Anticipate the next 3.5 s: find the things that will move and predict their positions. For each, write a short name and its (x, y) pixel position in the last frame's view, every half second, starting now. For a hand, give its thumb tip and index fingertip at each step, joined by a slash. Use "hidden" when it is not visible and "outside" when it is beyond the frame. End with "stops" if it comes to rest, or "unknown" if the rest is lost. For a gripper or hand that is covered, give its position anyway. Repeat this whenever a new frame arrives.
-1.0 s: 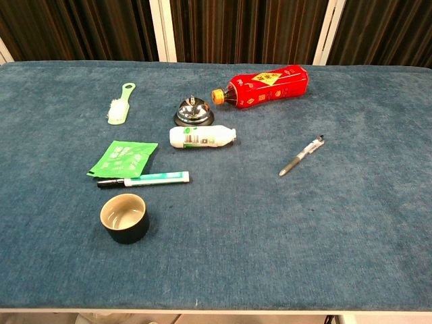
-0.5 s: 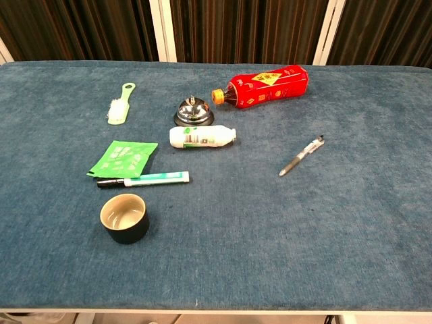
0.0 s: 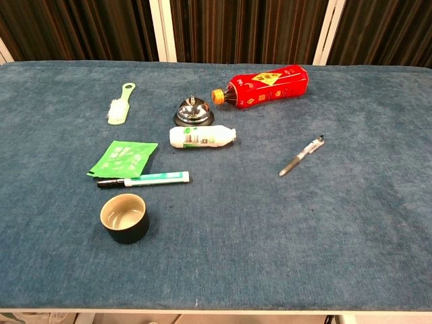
clear ballpoint pen with grey grip: (302, 155) (302, 155) (302, 155) (302, 155) (302, 156) (298, 152) (276, 108) (252, 51)
five-fingered robot hand: outside (365, 141)/(338, 110) (327, 147)/(313, 136) (312, 153)/(304, 146) (308, 157)/(303, 150) (304, 154)/(301, 147) (287, 110)/(285, 103) (268, 55)/(264, 47)

